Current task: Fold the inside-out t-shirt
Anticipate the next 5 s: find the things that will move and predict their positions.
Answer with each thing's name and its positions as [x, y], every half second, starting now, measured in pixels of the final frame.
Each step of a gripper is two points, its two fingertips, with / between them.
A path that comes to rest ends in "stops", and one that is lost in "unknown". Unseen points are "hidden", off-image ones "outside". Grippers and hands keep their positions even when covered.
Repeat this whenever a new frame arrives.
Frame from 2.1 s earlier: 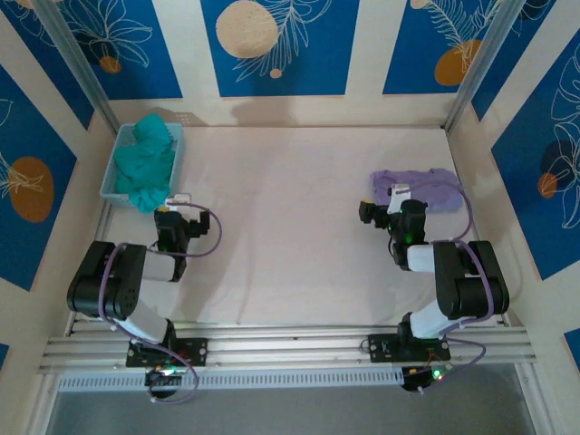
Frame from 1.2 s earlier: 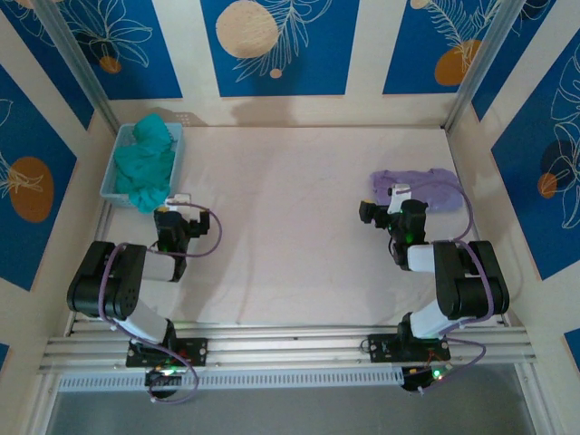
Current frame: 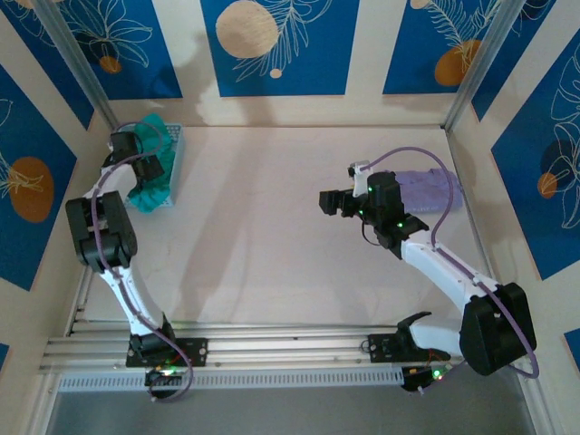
teal t-shirt: [145, 164] [146, 164] [175, 150] [205, 137] [268, 216] [269, 216] [274, 222] [277, 227] [277, 224] [281, 202] [286, 170]
folded purple shirt: [418, 191] [418, 191] [418, 191] [418, 191] [418, 191] [434, 190] stops
robot's left gripper: [124, 182]/[152, 169] [141, 180]/[146, 178] [109, 103]/[109, 103] [189, 99]/[189, 99] [269, 194]/[270, 194] [270, 192]/[271, 192] [267, 197]/[281, 198] [221, 221]/[245, 221] [245, 230]/[253, 229] [238, 192]/[238, 192] [207, 144]/[207, 144]
robot's right gripper: [323, 193]/[351, 187] [324, 193]/[352, 188] [334, 188]/[364, 184] [354, 176]/[385, 175] [344, 186]/[365, 192] [371, 190]/[392, 196] [344, 182]/[365, 185] [304, 223]/[320, 222] [285, 226]/[293, 226] [311, 184]/[311, 184] [344, 139]/[345, 138]

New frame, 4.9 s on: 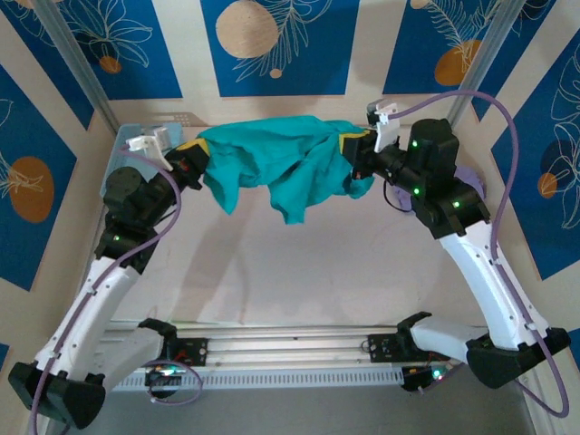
teal t-shirt: [285, 161] [289, 204] [287, 211] [288, 211] [293, 212] [297, 207] [299, 184] [274, 159] [282, 195] [282, 238] [282, 236]
robot's left gripper: [205, 141]/[205, 141] [236, 193]/[236, 193] [236, 204]/[236, 204] [235, 205]/[235, 205] [225, 209]/[241, 207] [224, 231]/[240, 228] [237, 198]/[237, 198] [184, 89]/[184, 89] [218, 102]/[218, 102] [251, 174]/[251, 174] [253, 168]/[253, 168]
robot's right gripper: [343, 136]/[343, 136] [330, 191]/[344, 189] [287, 238]/[303, 230] [256, 239]/[267, 236] [302, 197]/[302, 197] [318, 204]/[318, 204] [327, 186]/[327, 186] [361, 111]/[361, 111] [340, 146]/[340, 146] [314, 225]/[328, 219] [286, 225]/[296, 213]

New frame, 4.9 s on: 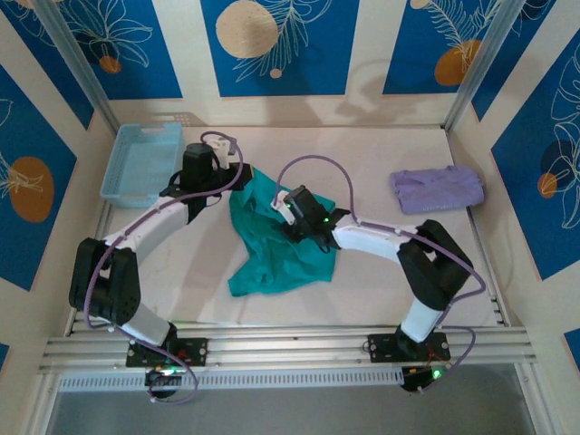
teal t-shirt: [282, 237] [282, 236] [282, 236] [284, 231] [286, 226] [291, 232] [291, 232] [291, 219] [280, 163] [288, 149] [281, 155]
robot's left gripper: [252, 169]/[252, 169] [253, 166]/[253, 166] [253, 166]/[253, 166] [253, 164]/[253, 164] [257, 151]/[263, 151] [237, 185]/[254, 184] [247, 198]/[253, 198] [231, 166]/[231, 166] [178, 76]/[178, 76] [149, 83]/[149, 83] [175, 72]/[175, 72]
robot's right gripper: [286, 226]/[297, 214] [326, 204]/[341, 196] [296, 221]/[310, 208] [310, 209]/[312, 208] [326, 181]/[326, 181] [342, 174]/[342, 174] [341, 174]/[341, 174] [355, 150]/[355, 150] [382, 94]/[382, 94] [407, 113]/[407, 113] [388, 96]/[388, 96]

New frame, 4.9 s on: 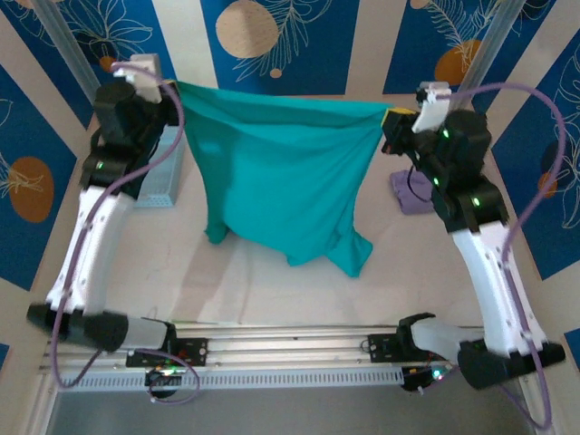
teal t-shirt: [285, 170] [267, 95] [283, 164] [292, 198] [291, 202] stops
robot's left gripper: [169, 83]/[169, 83] [145, 7]/[145, 7] [206, 176]/[206, 176] [227, 242]/[239, 245] [281, 222]/[298, 240] [305, 235]/[320, 253] [313, 235]/[313, 235] [308, 210]/[308, 210] [307, 204]/[307, 204] [300, 202]/[300, 202] [306, 194]/[307, 194]
robot's right gripper: [390, 110]/[390, 110] [387, 36]/[387, 36] [370, 156]/[370, 156] [362, 201]/[362, 201] [357, 200]/[357, 200] [357, 201]/[357, 201] [358, 204]/[377, 205] [301, 250]/[316, 236] [288, 245]/[297, 234] [296, 219]/[304, 212] [275, 221]/[285, 210]

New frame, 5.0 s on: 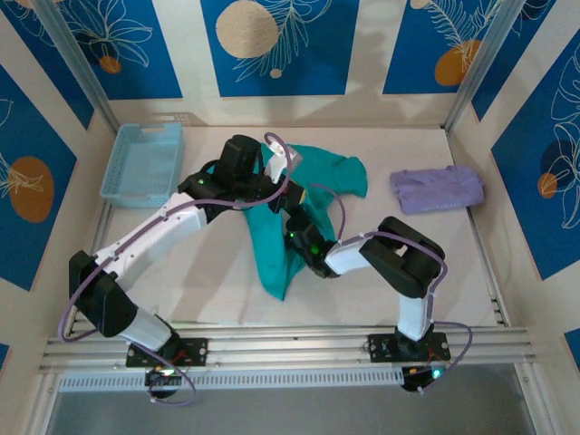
teal t-shirt: [287, 204] [294, 194] [292, 192] [284, 191] [282, 194] [284, 199] [288, 209] [291, 217] [288, 216] [284, 223] [284, 223]
robot's left gripper: [306, 194]/[307, 194] [312, 189]/[312, 189] [310, 179]/[310, 179] [309, 149]/[309, 149] [249, 146]/[249, 146] [226, 160]/[226, 160] [215, 201]/[231, 198] [279, 213]/[288, 213] [247, 213]/[247, 213] [250, 219]/[250, 219] [251, 219]/[251, 219]
robot's right gripper: [275, 221]/[286, 209] [279, 205]/[299, 190] [287, 203]/[310, 186] [293, 207]/[309, 196] [301, 208]/[301, 208] [296, 192]/[296, 192] [302, 191]/[302, 191] [302, 192]/[302, 192] [320, 203]/[320, 203] [310, 247]/[315, 243] [298, 232]/[306, 226]

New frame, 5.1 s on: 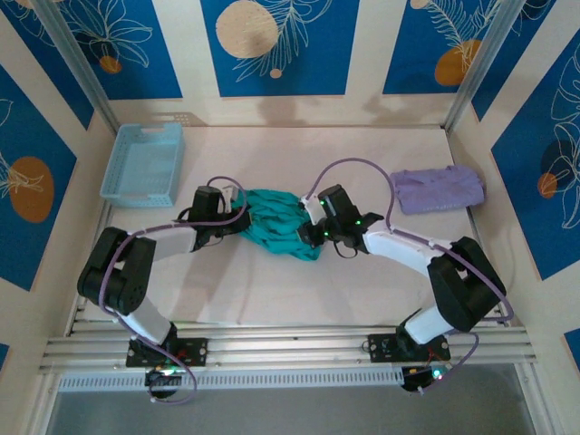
teal t-shirt: [284, 223] [285, 227] [285, 227] [280, 220] [277, 226] [277, 231] [276, 230] [278, 232] [279, 224] [280, 202] [280, 180]
robot's left gripper: [251, 219]/[251, 219] [241, 205]/[258, 210] [263, 210]/[272, 215] [235, 172]/[235, 172] [224, 205]/[237, 203] [248, 214]/[264, 216] [258, 193]/[258, 193] [260, 185]/[260, 185] [261, 186]/[261, 186] [253, 177]/[253, 177] [225, 104]/[225, 104]
robot's right gripper: [300, 231]/[303, 229] [305, 224]/[305, 224] [306, 223]/[306, 223] [325, 202]/[325, 202] [310, 239]/[310, 238] [298, 255]/[298, 255] [299, 254]/[302, 249] [298, 241]/[307, 229] [278, 215]/[288, 207] [299, 180]/[299, 180] [313, 135]/[313, 135]

